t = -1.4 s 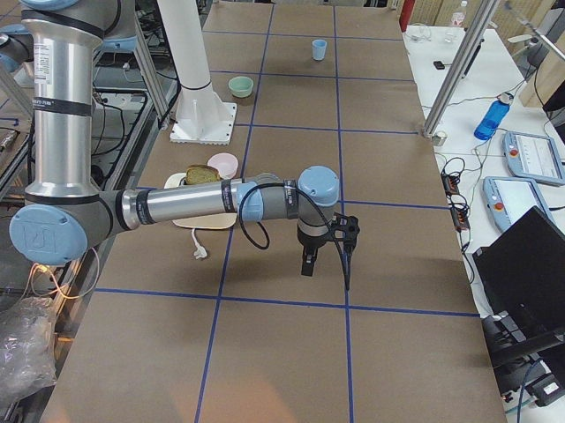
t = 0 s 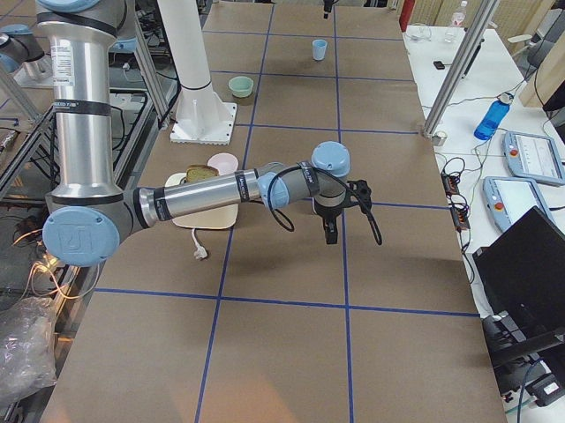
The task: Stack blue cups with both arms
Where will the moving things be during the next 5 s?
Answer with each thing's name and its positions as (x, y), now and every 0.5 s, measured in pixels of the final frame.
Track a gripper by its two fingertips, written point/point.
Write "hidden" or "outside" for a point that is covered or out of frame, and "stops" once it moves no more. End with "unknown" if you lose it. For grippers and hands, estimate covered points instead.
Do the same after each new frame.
light blue cup: (319, 49) (319, 49) (319, 49) (319, 49) (319, 49) (319, 49) (319, 49) (320, 51) (322, 59) (325, 67) (325, 78)
robot's left gripper: (328, 11)/(324, 17) (327, 15)/(323, 20) (326, 20)/(323, 26) (326, 28)/(323, 34) (321, 34)/(319, 39) (318, 38)/(315, 43) (316, 42)/(316, 42) (320, 41)/(320, 41) (325, 40)/(325, 41) (324, 58)/(324, 58) (322, 71)/(322, 71)
robot's right gripper: (325, 213)/(329, 239) (312, 196)/(319, 219) (311, 188)/(319, 210) (319, 186)/(328, 208) (320, 186)/(329, 208) (320, 187)/(329, 208) (321, 188)/(330, 209) (321, 189)/(330, 211) (323, 192)/(332, 212) (326, 193)/(334, 211) (325, 198)/(333, 215)

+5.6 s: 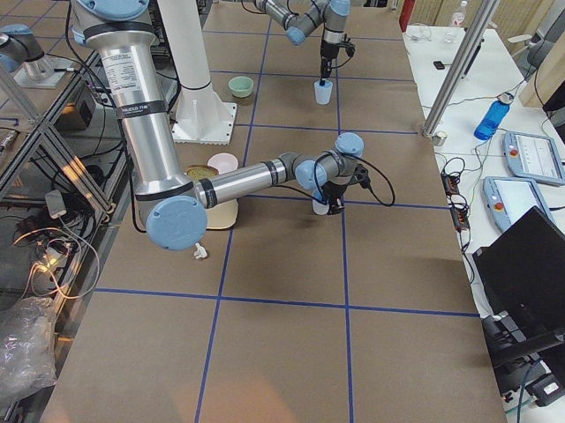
light blue cup: (323, 92) (323, 96) (321, 105) (319, 115) (319, 119) stops
light blue cup: (320, 201) (322, 199) (328, 190) (334, 179) (340, 163) (345, 144) (340, 123) (330, 105) (319, 100) (316, 102) (317, 105)
robot's left gripper: (320, 85)/(320, 85) (320, 89)/(320, 89) (320, 95)/(320, 96) (317, 106)/(317, 107) (316, 112)/(316, 112) (322, 102)/(322, 108) (331, 77)/(331, 84) (341, 46)/(339, 54) (344, 34)/(341, 42) stops
robot's right gripper: (324, 201)/(330, 214) (327, 205)/(327, 205) (329, 198)/(330, 199) (339, 185)/(339, 186) (345, 168)/(345, 169) (349, 150)/(349, 150) (345, 129)/(345, 129) (332, 108)/(332, 109) (318, 101)/(318, 102) (316, 106)/(316, 106) (317, 107)/(317, 108)

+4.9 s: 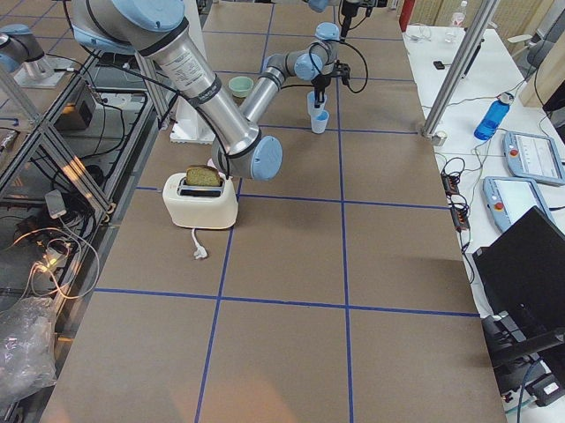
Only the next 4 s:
light blue cup: (316, 104) (319, 106) (320, 110) (320, 116) stops
robot's left gripper: (343, 34)/(340, 43) (343, 35)/(340, 43) (343, 35)/(340, 43) (343, 35)/(340, 43) (347, 30)/(343, 38) (351, 16)/(347, 24) outside/(346, 7) outside outside
robot's right gripper: (317, 107)/(317, 107) (320, 108)/(320, 109) (321, 109)/(321, 110) (322, 106)/(323, 113) (331, 104)/(333, 120) (351, 124)/(350, 142) (363, 170)/(361, 190) (347, 229)/(347, 255) (320, 268)/(319, 298)

